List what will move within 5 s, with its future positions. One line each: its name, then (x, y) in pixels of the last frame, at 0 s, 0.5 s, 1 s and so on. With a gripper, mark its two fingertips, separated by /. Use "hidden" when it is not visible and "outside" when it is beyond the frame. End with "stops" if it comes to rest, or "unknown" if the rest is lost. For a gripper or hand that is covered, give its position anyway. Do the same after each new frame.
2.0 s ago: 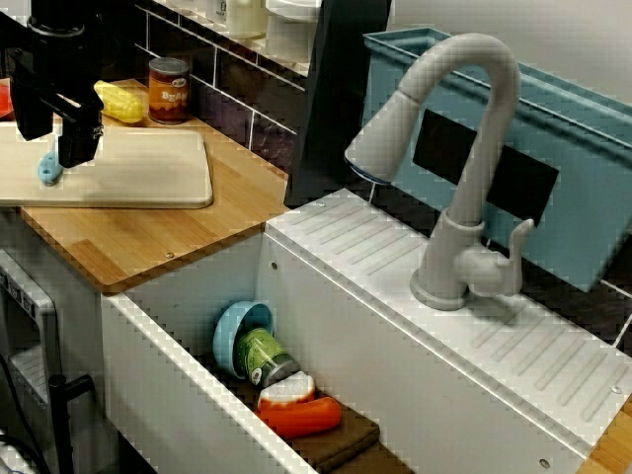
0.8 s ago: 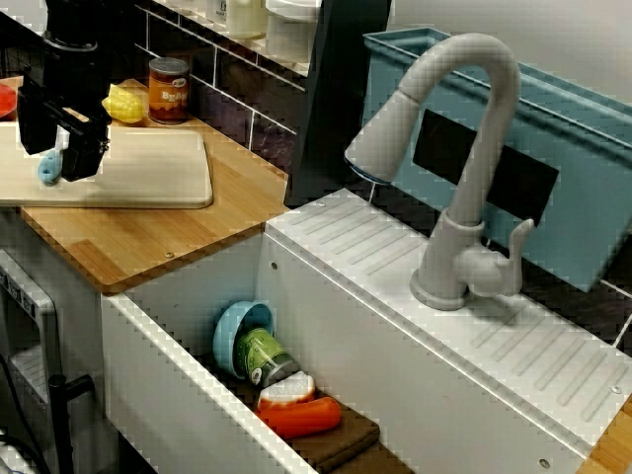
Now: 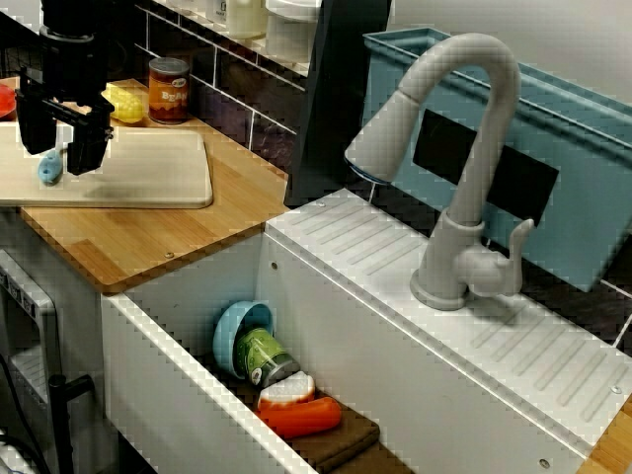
black robot gripper: (39, 150)/(83, 172) (36, 154)/(84, 168) (33, 156)/(84, 164) (31, 156)/(81, 166) (31, 154)/(83, 165) (32, 156)/(89, 165) (33, 160)/(91, 169) (22, 159)/(79, 167) (22, 160)/(79, 169) (30, 162)/(87, 170) (31, 160)/(88, 168)

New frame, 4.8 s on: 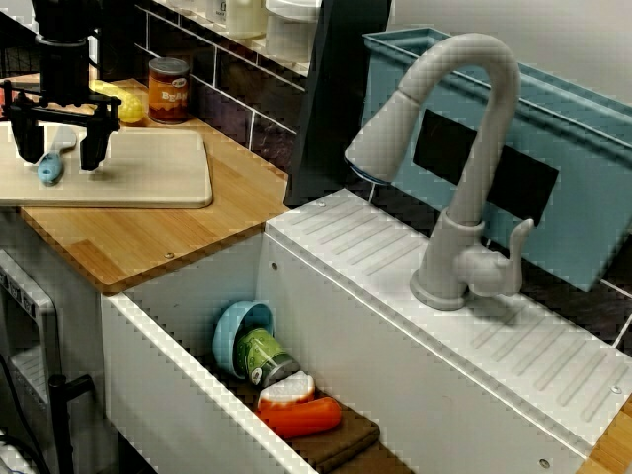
black robot gripper: (33, 161)/(90, 169) (29, 159)/(86, 168) (28, 159)/(82, 167) (31, 161)/(78, 169) (33, 163)/(74, 170) (31, 163)/(73, 170) (28, 162)/(75, 170) (24, 161)/(78, 169) (25, 161)/(80, 169) stops

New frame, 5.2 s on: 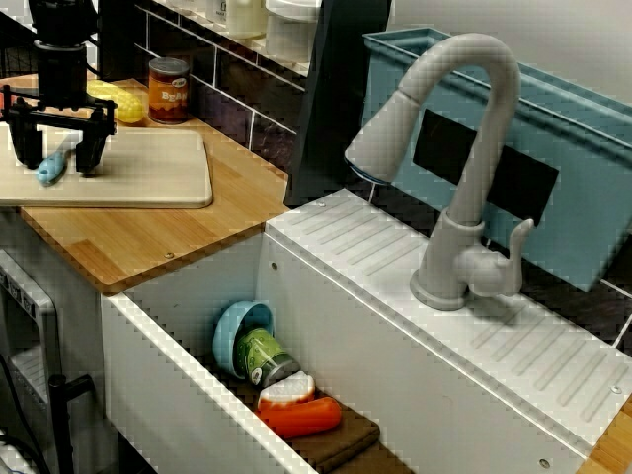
toy knife with blue handle: (61, 154) (66, 155) (68, 155) (61, 155) (65, 154) (71, 152) (86, 164) (109, 181) (134, 194) (164, 218) (184, 234)
black robot gripper: (33, 166)/(85, 173) (44, 165)/(76, 171) (47, 165)/(73, 171) (39, 164)/(64, 170) (43, 163)/(67, 169) (49, 161)/(73, 167) (63, 172)/(87, 178) (84, 188)/(109, 195) (108, 201)/(132, 209) (138, 224)/(161, 234) (155, 241)/(177, 252)

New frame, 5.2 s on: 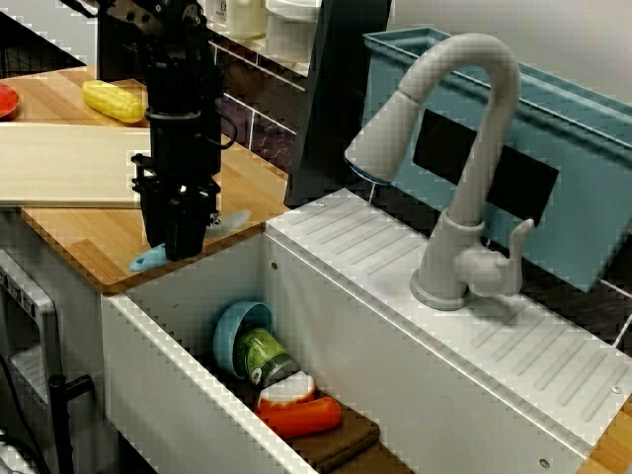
toy knife with blue handle: (192, 240) (191, 251) (192, 313) (188, 380) stops
black robot gripper: (161, 248)/(183, 259) (157, 252)/(179, 262) (147, 252)/(178, 264) (129, 235)/(166, 248) (98, 190)/(133, 207) (76, 159)/(100, 184) (87, 134)/(79, 162) (99, 121)/(77, 151) (105, 114)/(73, 144) (99, 114)/(69, 144) (88, 108)/(62, 138)

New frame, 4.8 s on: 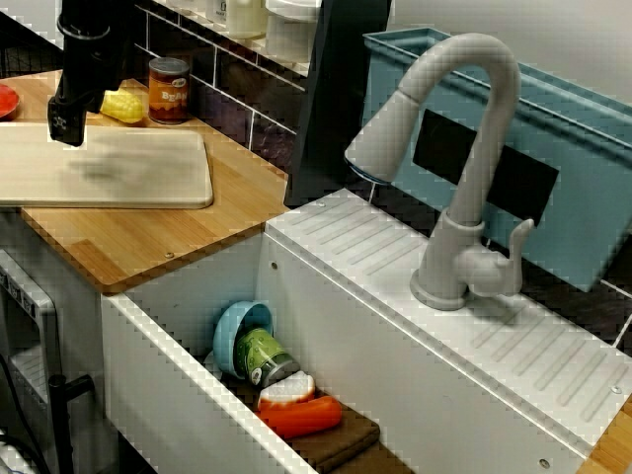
black robot gripper: (96, 114)/(67, 144) (81, 102)/(56, 131) (79, 103)/(56, 131) (75, 106)/(54, 136) (74, 105)/(53, 135) (70, 102)/(52, 132) (71, 101)/(55, 130) (73, 97)/(57, 124) stops

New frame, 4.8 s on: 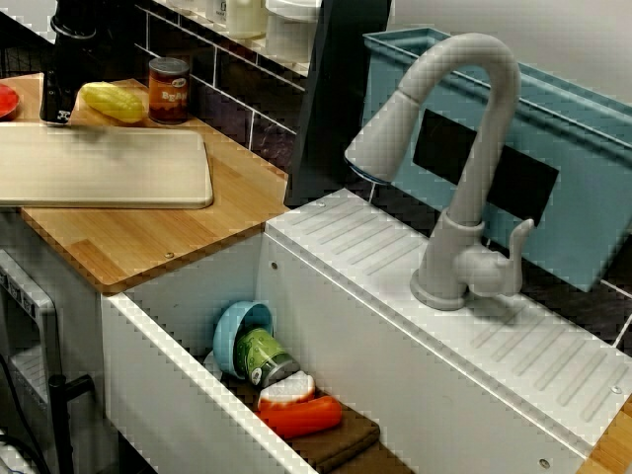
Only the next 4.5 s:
cream cutting board: (95, 165) (95, 165) (95, 165) (95, 165) (96, 166) (98, 169) (101, 173) (102, 174) (105, 179) (109, 185)
black robot gripper: (70, 97)/(55, 123) (72, 97)/(57, 123) (72, 97)/(57, 123) (73, 97)/(57, 123) (73, 98)/(57, 125) (74, 100)/(59, 128) (76, 103)/(60, 131) (79, 103)/(65, 131) (82, 107)/(67, 136) (84, 112)/(69, 141)

